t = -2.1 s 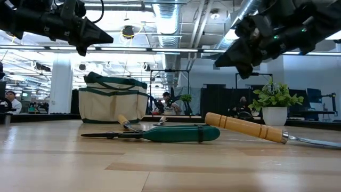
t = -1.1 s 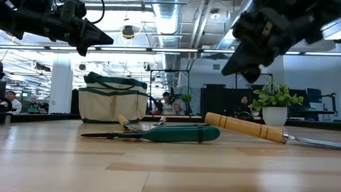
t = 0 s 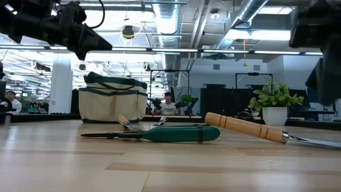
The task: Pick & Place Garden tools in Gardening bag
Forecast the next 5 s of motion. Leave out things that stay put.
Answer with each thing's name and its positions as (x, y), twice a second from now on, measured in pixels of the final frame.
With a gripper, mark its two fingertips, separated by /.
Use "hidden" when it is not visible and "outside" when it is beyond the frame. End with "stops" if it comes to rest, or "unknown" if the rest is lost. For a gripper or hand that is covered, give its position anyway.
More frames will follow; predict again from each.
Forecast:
wooden-handled garden trowel: (277, 134) (277, 134) (277, 134) (277, 135) (277, 135) (277, 137) (277, 137) (282, 126) (271, 102) (229, 90) (196, 83)
robot's left gripper: (112, 47)/(112, 47) (109, 58)/(109, 58) (110, 57)/(110, 57) (110, 57)/(110, 57) (110, 57)/(110, 57) (110, 57)/(110, 57) (110, 57)/(110, 57) (110, 57)/(110, 57) (110, 57)/(110, 57) (109, 61)/(110, 58) (109, 61)/(110, 57)
robot's right gripper: (322, 103)/(322, 103) (286, 95)/(286, 95) (275, 125)/(267, 125) (275, 133)/(266, 132) (266, 130)/(261, 130) (271, 136)/(265, 136) (266, 142)/(260, 141) (275, 136)/(271, 135) (261, 95)/(259, 95) (218, 86)/(217, 85) (185, 74)/(185, 73)

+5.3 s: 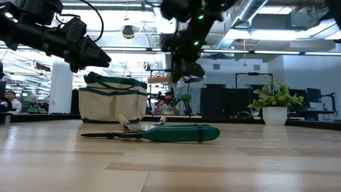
wooden-handled garden trowel: (176, 79) (168, 77) (161, 74) (155, 71) (153, 67) (152, 66) (152, 64) (151, 58) (150, 52) (144, 33) (135, 20)
robot's left gripper: (109, 64)/(111, 60) (109, 65)/(111, 61) (109, 74)/(112, 67) (126, 72)/(127, 61) (136, 76)/(136, 63) (136, 72)/(136, 64) (136, 70)/(136, 67) (137, 69)/(137, 66) (135, 67)/(135, 65) (129, 43)/(129, 40) (121, 32)/(120, 30)
robot's right gripper: (172, 81)/(171, 79) (168, 83)/(168, 81) (162, 80)/(161, 77) (155, 72)/(154, 70) (154, 69)/(153, 66) (151, 67)/(150, 64) (152, 67)/(150, 64) (155, 67)/(152, 60) (174, 59)/(171, 49) (190, 30)/(189, 30) (183, 33)/(183, 33)

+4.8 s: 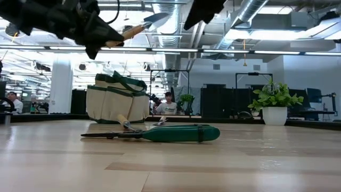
wooden-handled garden trowel: (139, 29) (131, 6) (131, 6) (131, 4) (131, 3) (131, 3) (131, 3) (129, 7) (131, 25) (135, 48) (134, 59)
robot's left gripper: (123, 42)/(123, 40) (119, 23)/(118, 21) (119, 22)/(118, 20) (118, 21)/(117, 18) (118, 21)/(117, 18) (118, 20)/(117, 17) (118, 21)/(116, 16) (116, 15)/(113, 4) (109, 8)/outside (108, 8)/outside (107, 5)/outside
robot's right gripper: (184, 27)/(184, 28) (178, 26)/(178, 26) (169, 17)/(169, 17) (155, 6)/(155, 7) outside outside outside outside (136, 20)/(136, 20) (140, 33)/(140, 33) (135, 45)/(135, 45)

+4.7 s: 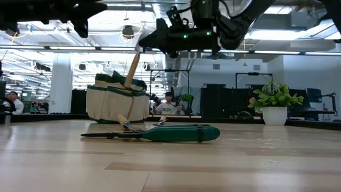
wooden-handled garden trowel: (137, 57) (133, 64) (130, 81) (122, 87) (120, 87) (123, 89) (128, 91) stops
robot's left gripper: (107, 5)/outside (107, 5)/outside (107, 5)/outside (107, 5)/outside (106, 5)/outside (107, 5)/outside (107, 6)/outside (107, 6)/outside (107, 6)/outside (109, 21)/(107, 16) (102, 13)/(102, 13)
robot's right gripper: (138, 42)/(138, 42) (135, 53)/(135, 53) (130, 70)/(130, 70) (120, 75)/(120, 75) (118, 72)/(118, 72) (120, 77)/(121, 77) (118, 67)/(124, 67) (142, 45)/(145, 46) (161, 80)/(162, 80) (170, 90)/(170, 90) (182, 95)/(182, 95)

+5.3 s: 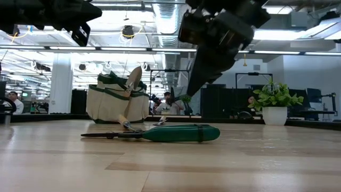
green-handled pruning shears: (159, 134) (159, 134) (159, 134) (161, 134) (162, 126) (164, 109) (172, 61) (170, 37) (164, 35) (160, 39) (156, 41)
robot's left gripper: (101, 12)/(101, 12) (100, 10)/(99, 10) (91, 2)/(91, 2) (90, 2)/(90, 1) (90, 2)/(90, 1) (90, 1)/(90, 0) (98, 7)/(98, 7) (112, 32)/(112, 31) (128, 37)/(131, 28) (145, 46)/(151, 34) (149, 38)/(154, 26)
robot's right gripper: (188, 93)/(188, 93) (195, 86)/(191, 92) (180, 85)/(178, 90) (186, 130)/(184, 129) (184, 135)/(183, 134) (182, 99)/(182, 99) (192, 44)/(192, 43) (181, 42)/(181, 41) (176, 50)/(176, 50) (170, 50)/(171, 49) (167, 44)/(168, 44)

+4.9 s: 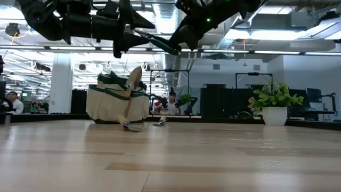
green-handled pruning shears: (156, 41) (155, 40) (154, 39) (152, 37) (135, 49) (120, 61) (115, 73) (113, 83) (112, 90) stops
robot's left gripper: (149, 39)/(154, 26) (150, 35)/(152, 29) (151, 32)/(151, 32) (146, 27)/(146, 27) (130, 39)/(131, 39) (121, 56)/(121, 56) (114, 66)/(114, 66) (118, 72)/(122, 73) (116, 47)/(122, 46) (109, 51)/(109, 51) (93, 72)/(93, 72)
robot's right gripper: (167, 44)/(168, 44) (167, 43)/(167, 42) (167, 43)/(167, 42) (170, 43)/(171, 42) (190, 58)/(191, 56) (200, 71)/(200, 69) (197, 72)/(198, 70) (197, 72)/(197, 70) (188, 69)/(189, 68) (180, 64)/(180, 64) (169, 42)/(169, 42)

